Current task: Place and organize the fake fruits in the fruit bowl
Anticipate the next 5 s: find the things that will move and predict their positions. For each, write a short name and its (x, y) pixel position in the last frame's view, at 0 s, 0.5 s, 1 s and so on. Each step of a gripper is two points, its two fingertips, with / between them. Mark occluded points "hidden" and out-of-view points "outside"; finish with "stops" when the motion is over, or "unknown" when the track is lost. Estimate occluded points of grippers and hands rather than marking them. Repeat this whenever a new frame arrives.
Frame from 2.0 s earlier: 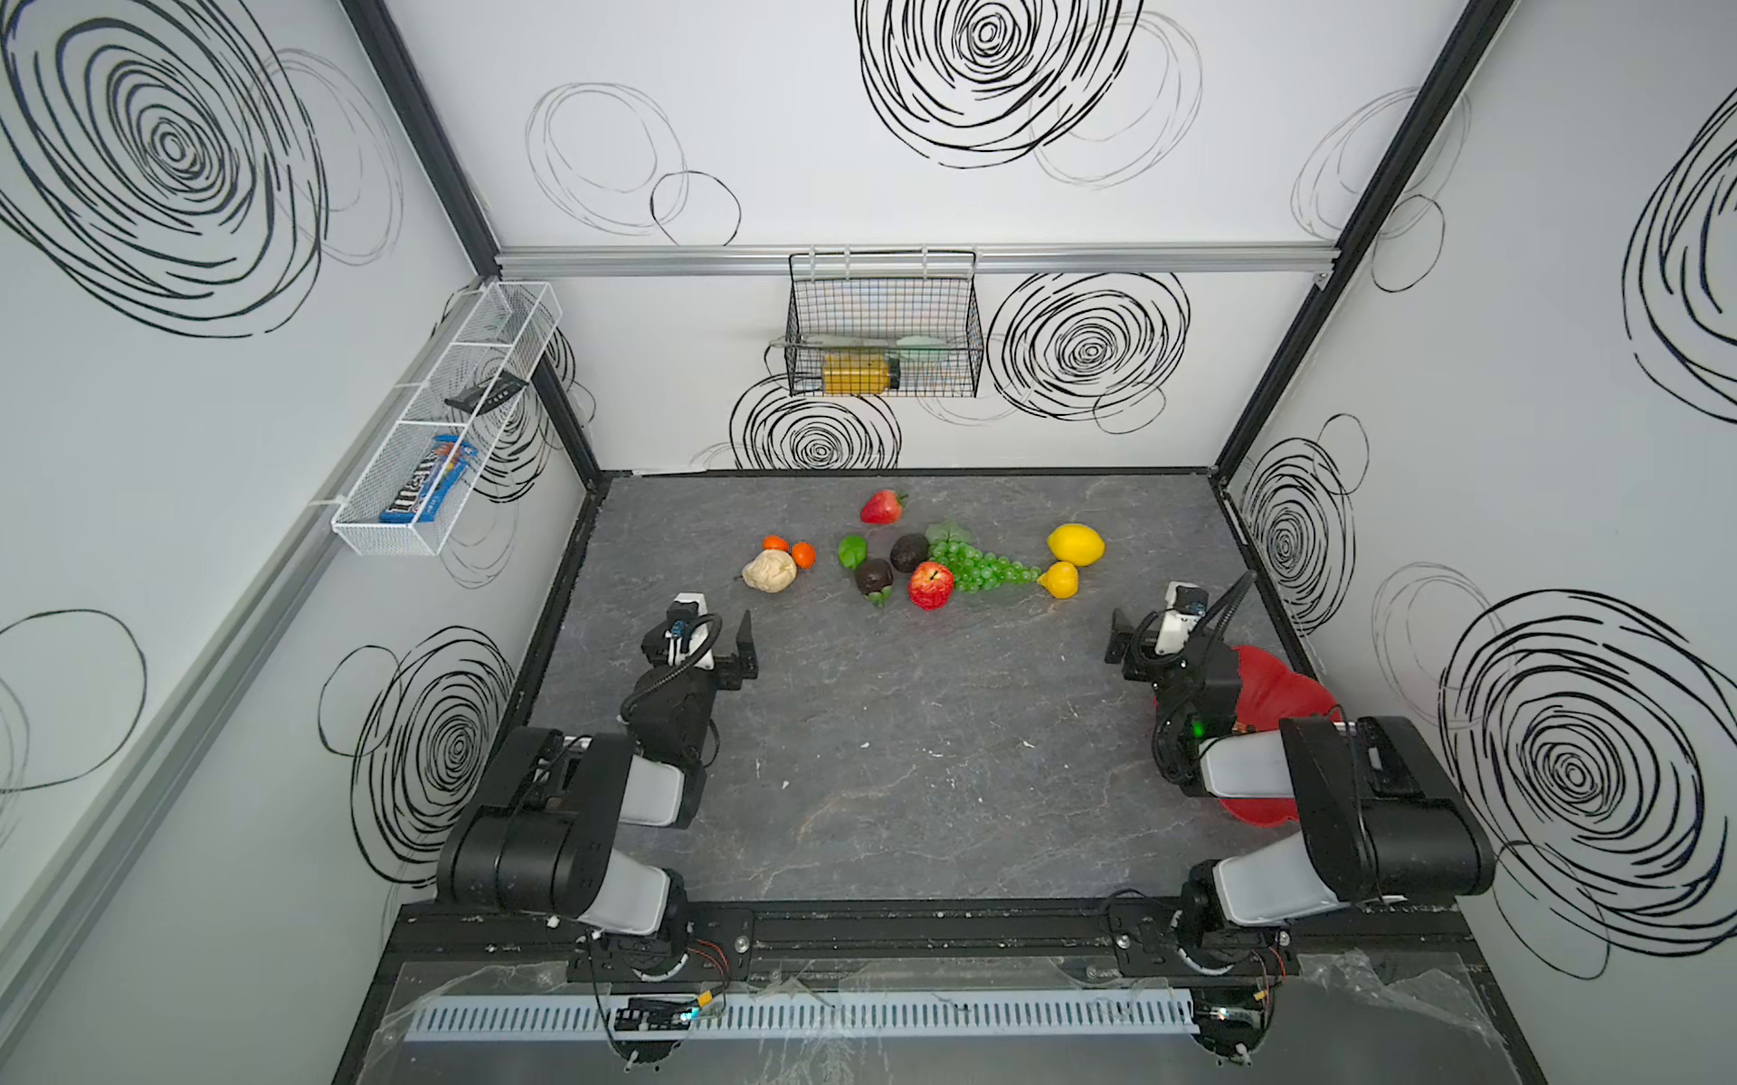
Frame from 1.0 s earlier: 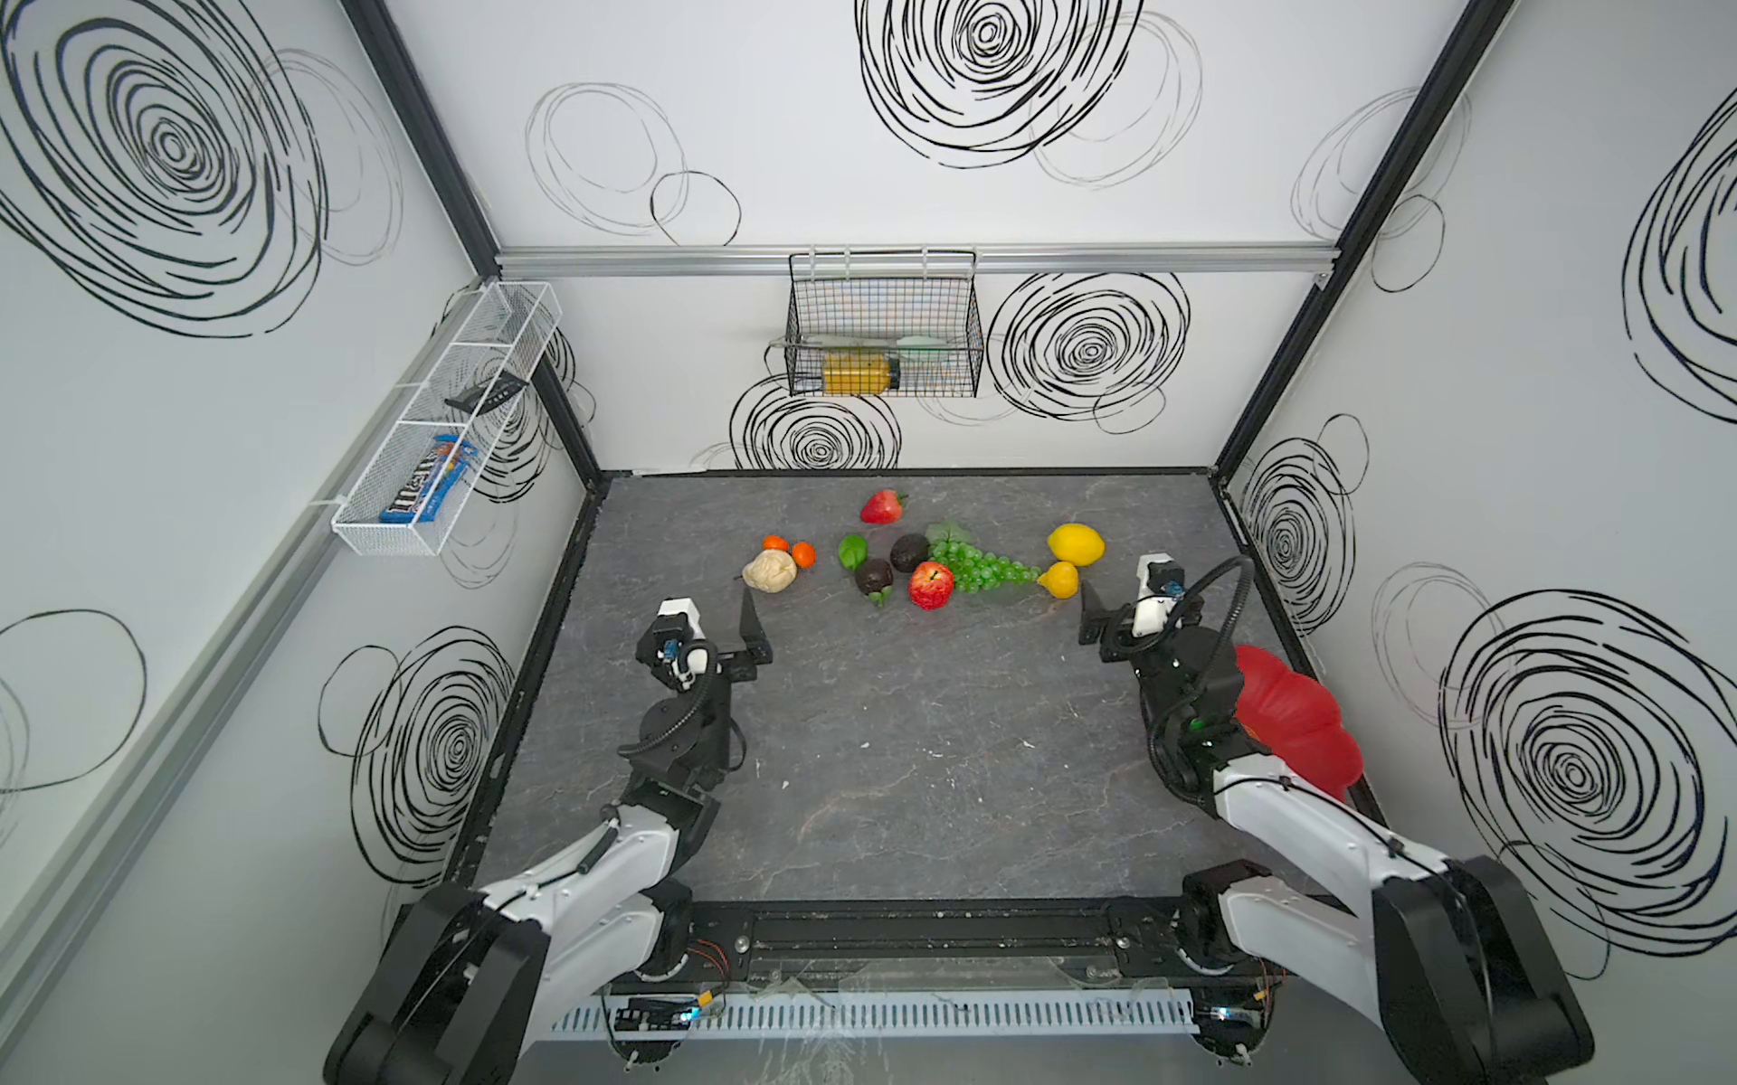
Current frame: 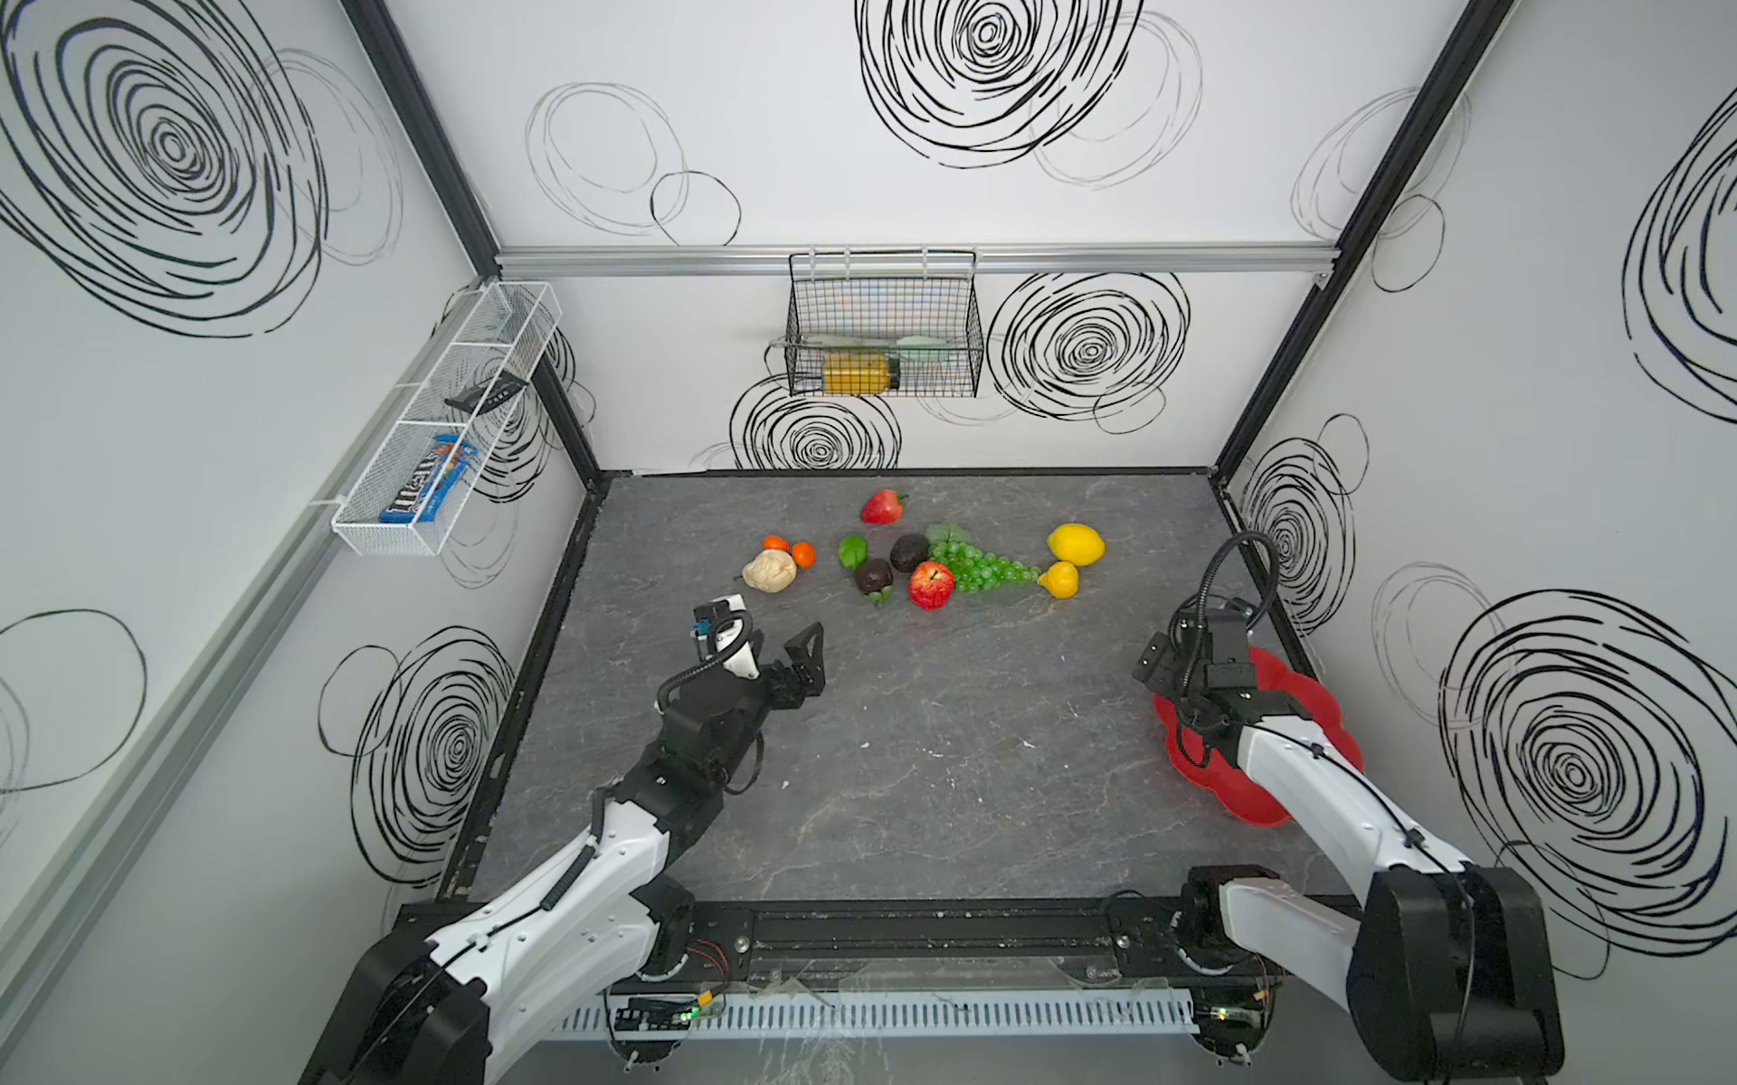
red flower-shaped bowl: (1259, 732) (1259, 732) (1259, 732) (1241, 718) (1137, 703) (1048, 704) (1005, 710) (964, 716) (955, 717) (915, 722) (879, 727)
robot's left gripper: (760, 633)/(818, 626) (755, 634)/(813, 625) (753, 634)/(811, 624) (752, 635)/(811, 625) (739, 634)/(798, 622) (677, 657)/(736, 626) (679, 667)/(734, 637) (762, 651)/(817, 639) (810, 653)/(860, 648) stops
robot's right gripper: (1153, 655)/(1213, 689) (1145, 676)/(1188, 696) (1146, 682)/(1168, 692) (1144, 679)/(1152, 682) (1063, 687)/(1068, 687) (903, 729)/(909, 728) (891, 711)/(930, 702) (1012, 638)/(1071, 651) (977, 674)/(1032, 682) (923, 713)/(977, 708) (912, 712)/(967, 702)

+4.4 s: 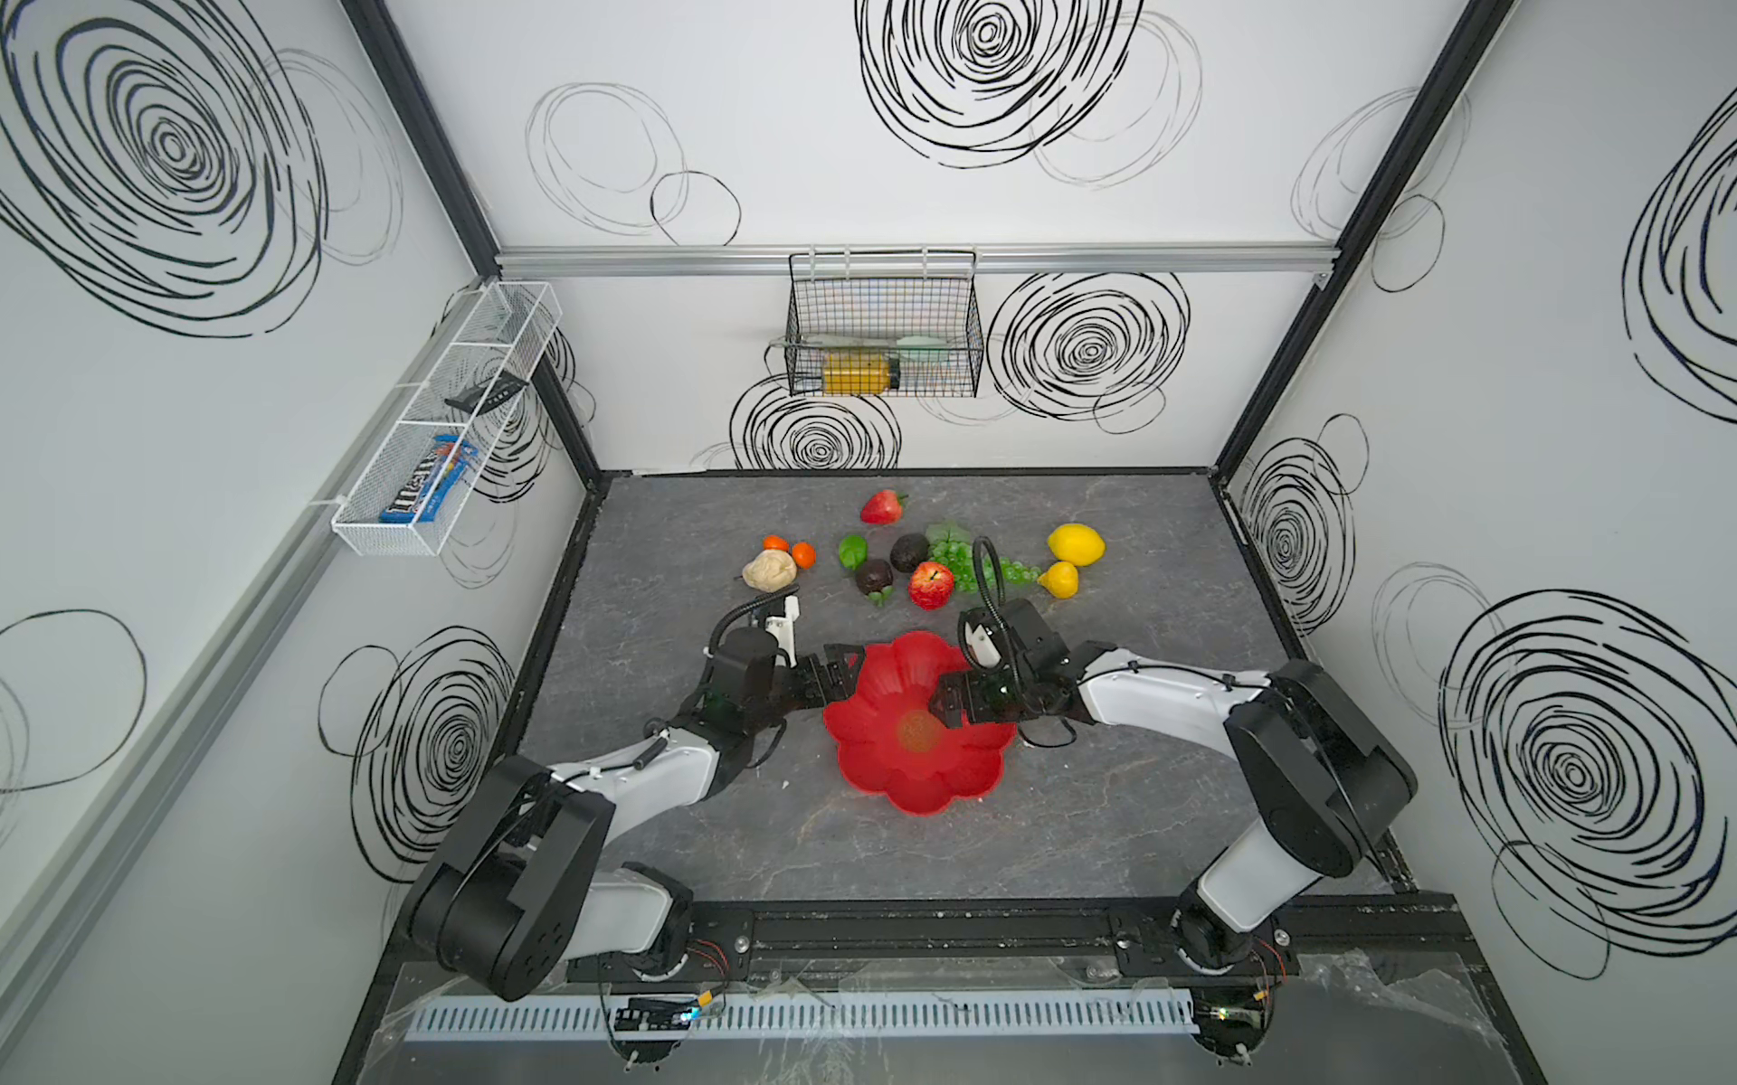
red flower-shaped bowl: (920, 722) (879, 727) stops
robot's left gripper: (814, 660)/(864, 652) (811, 659)/(860, 649) (788, 656)/(835, 641) (777, 656)/(822, 638) (779, 656)/(823, 637) (779, 655)/(823, 637) (780, 656)/(824, 638) (779, 655)/(823, 636) (771, 662)/(814, 640) stops
robot's right gripper: (929, 709)/(984, 704) (906, 717)/(961, 707) (947, 623)/(1004, 621) (912, 586)/(970, 583) (903, 584)/(959, 576) (905, 581)/(950, 572) (907, 583)/(945, 574) (905, 582)/(945, 570) (872, 694)/(909, 673) (859, 740)/(895, 717) (856, 739)/(895, 714)

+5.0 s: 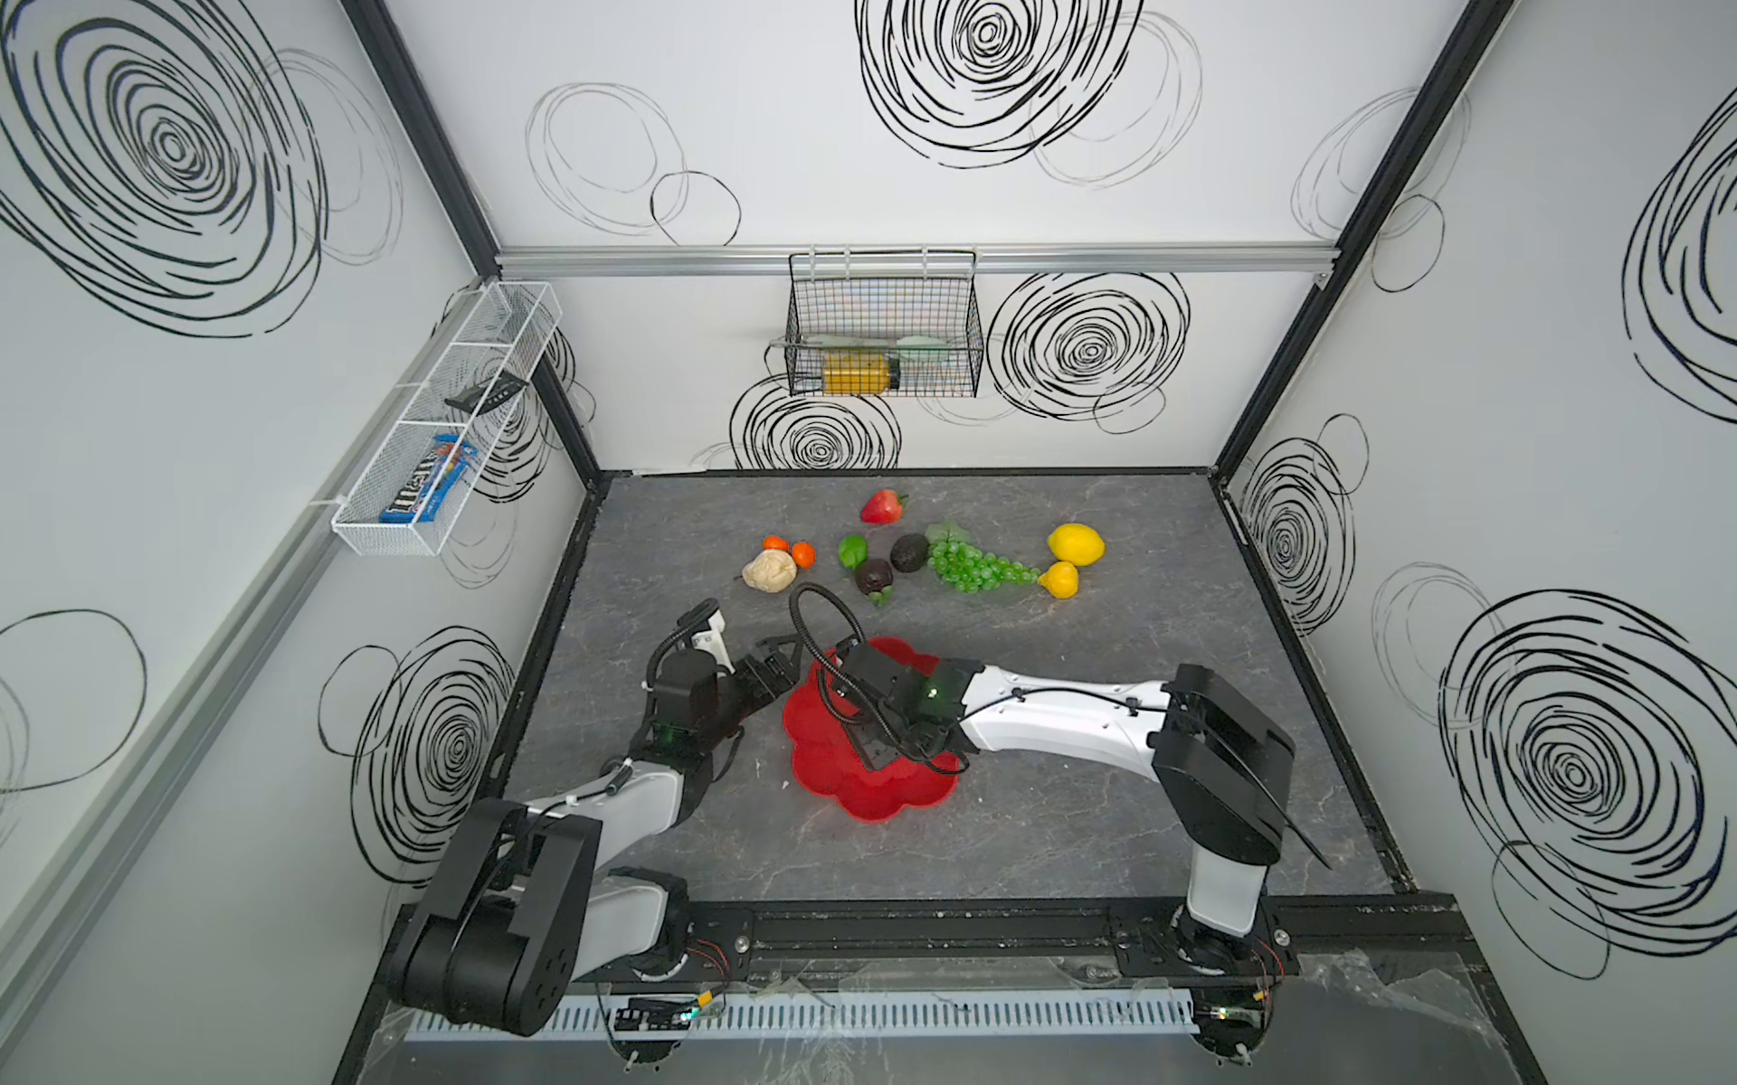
cream-colored pear: (768, 570) (768, 570) (768, 570) hidden hidden hidden hidden hidden hidden (803, 548) (896, 620)
robot's left gripper: (761, 664)/(801, 639) (760, 664)/(799, 639) (732, 611)/(785, 584) (739, 589)/(793, 559) (743, 586)/(796, 560) (738, 586)/(791, 560) (710, 606)/(765, 575) (726, 596)/(771, 570) (736, 589)/(769, 569) (791, 560)/(829, 550) (896, 617)/(928, 639)
robot's right gripper: (857, 739)/(895, 715) (845, 745)/(902, 708) (901, 674)/(960, 640) (981, 698)/(1040, 678) (977, 688)/(1034, 671) (974, 693)/(1030, 678) (974, 695)/(1030, 683) (972, 700)/(1028, 688) (971, 699)/(1027, 687) (968, 675)/(1026, 666) (989, 630)/(1038, 620)

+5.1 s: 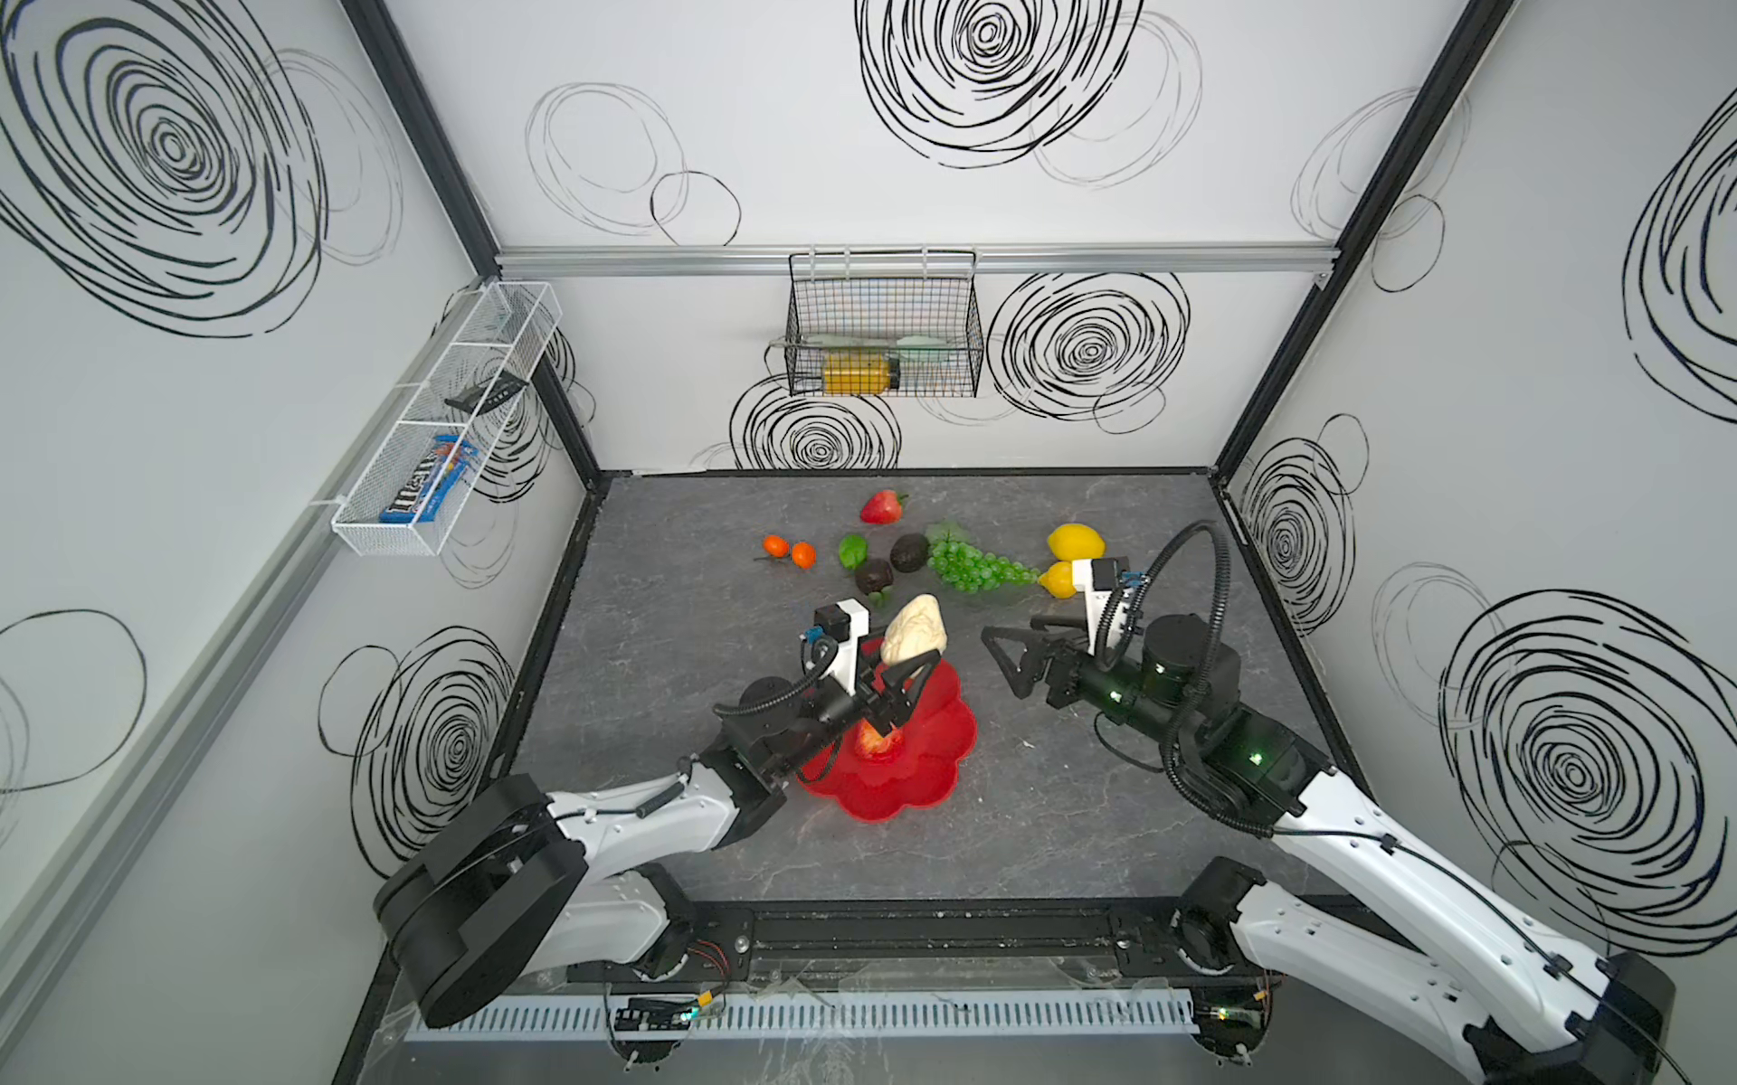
cream-colored pear: (915, 635) (940, 664) (955, 675) (967, 660) (952, 676) (934, 696) (926, 702) (911, 712) (890, 720) stops
robot's left gripper: (908, 628)/(939, 656) (944, 663)/(975, 704) (944, 663)/(977, 706) (914, 642)/(967, 705) (746, 621)/(801, 628) (747, 636)/(795, 635) stops
robot's right gripper: (981, 634)/(1028, 624) (939, 672)/(976, 661) (937, 687)/(968, 679) (948, 671)/(979, 662) (937, 681)/(971, 667) (919, 706)/(952, 690) (910, 726)/(941, 708) (900, 729)/(931, 710) (888, 729)/(920, 707) stops

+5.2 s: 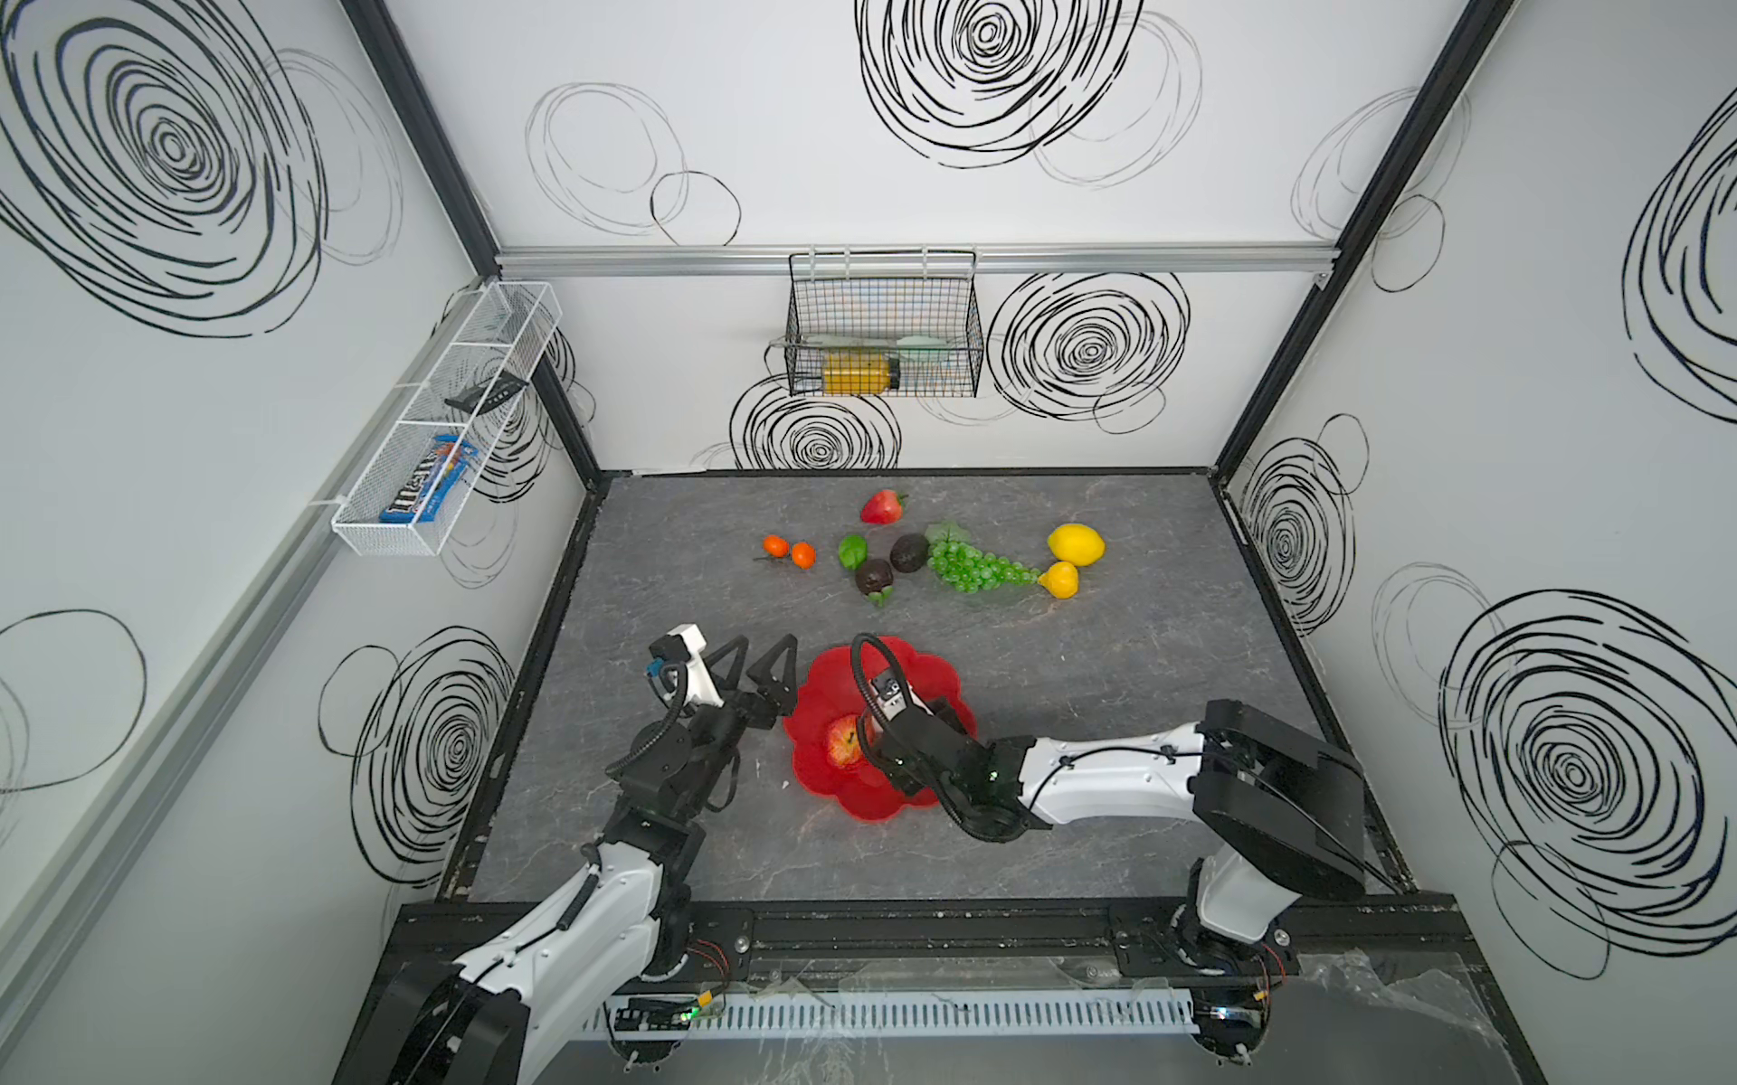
cream-colored pear: (885, 722) (912, 697) (914, 705) (914, 706) (912, 703) (908, 700) (903, 695) (897, 690) (896, 689) (900, 675) (896, 665)
robot's left gripper: (744, 638)/(791, 637) (747, 642)/(794, 640) (749, 642)/(795, 640) (750, 643)/(796, 641) (751, 643)/(797, 642) (805, 627)/(846, 621) (860, 652)/(891, 652) (879, 660)/(893, 660) (891, 660)/(894, 661) (899, 646)/(901, 646) (888, 625)/(890, 625)
robot's right gripper: (880, 735)/(920, 707) (889, 704)/(937, 684) (880, 688)/(931, 675) (893, 699)/(945, 687) (892, 711)/(933, 701) (895, 700)/(931, 679) (882, 710)/(913, 680) (875, 723)/(904, 691) (875, 721)/(905, 690) (875, 712)/(917, 672) (905, 696)/(959, 655)

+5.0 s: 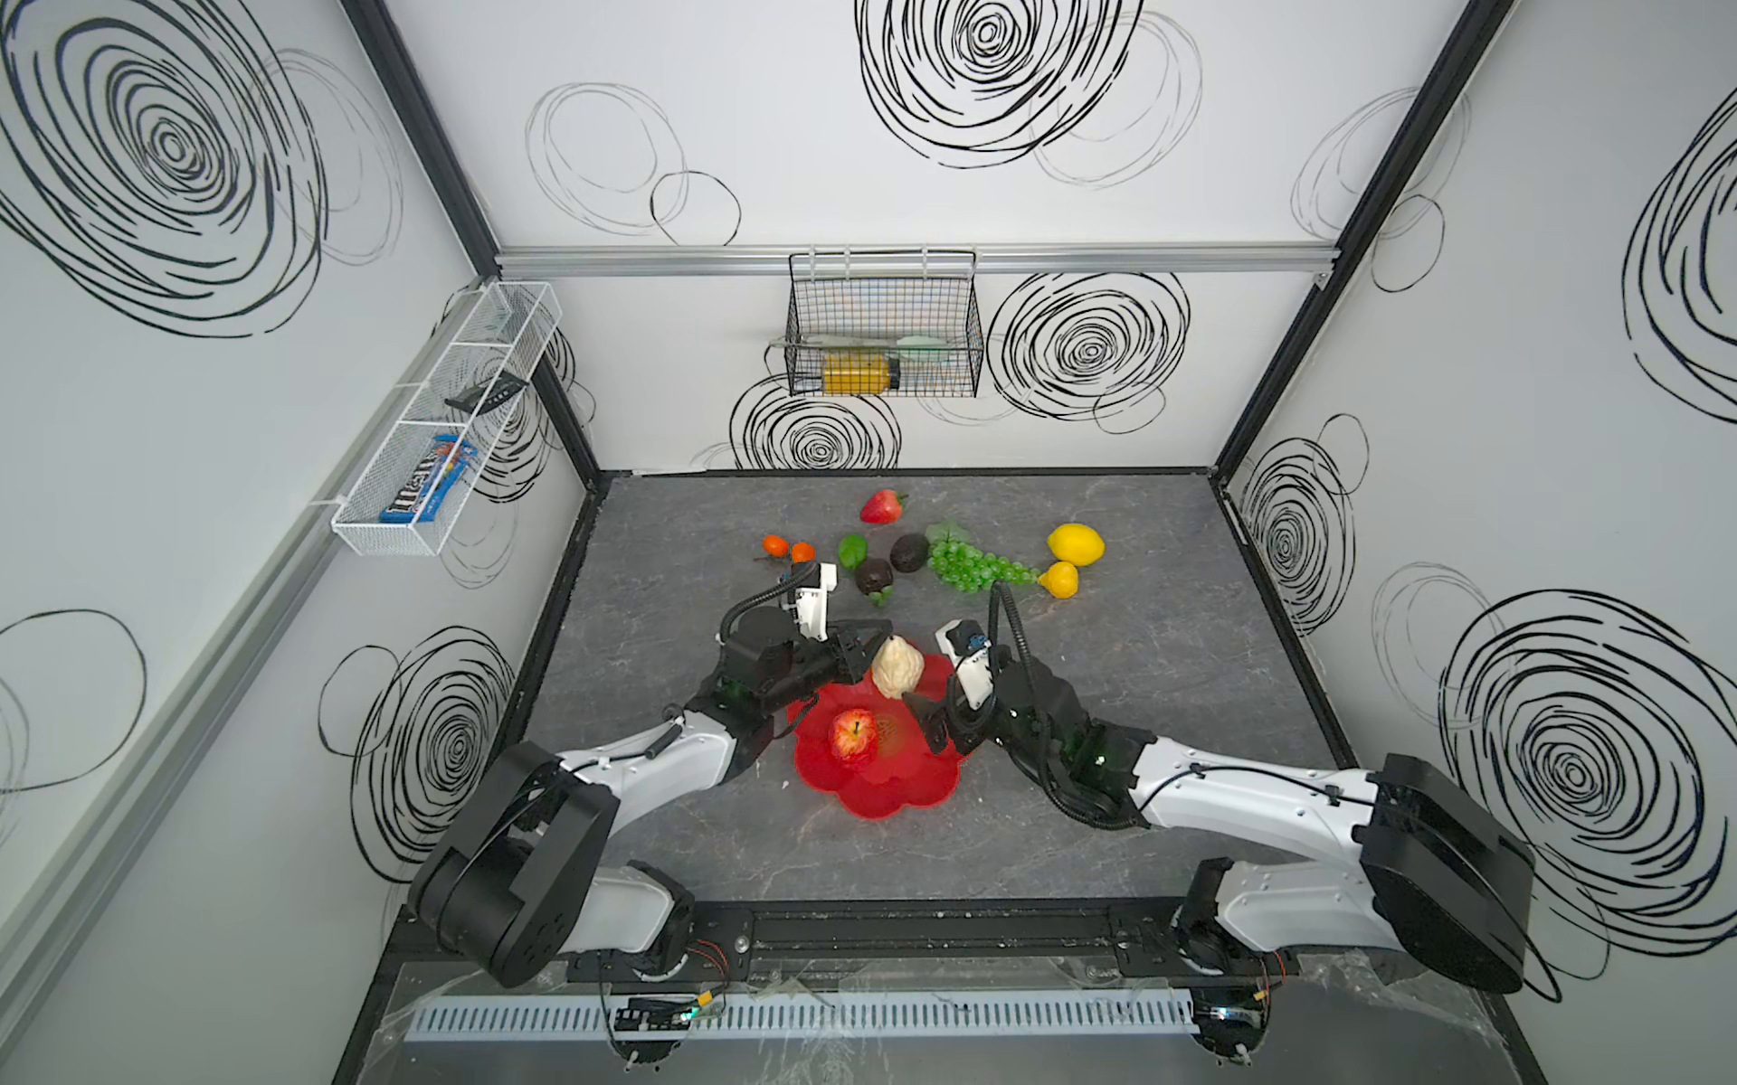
cream-colored pear: (896, 665) (877, 684) (867, 691) (855, 689) stops
robot's left gripper: (888, 625)/(890, 625) (869, 644)/(871, 644) (855, 655)/(858, 654) (835, 655)/(839, 654) (831, 655)/(840, 653) (822, 657)/(844, 652) (752, 631)/(791, 626) (738, 646)/(782, 641) stops
robot's right gripper: (905, 696)/(959, 655) (909, 695)/(963, 656) (913, 692)/(967, 654) (914, 690)/(968, 653) (914, 689)/(968, 653) (915, 689)/(968, 653) (960, 582)/(1022, 573) (1064, 538)/(1121, 558) (1076, 515)/(1128, 538) (1053, 517)/(1099, 535) (1034, 546)/(1081, 561)

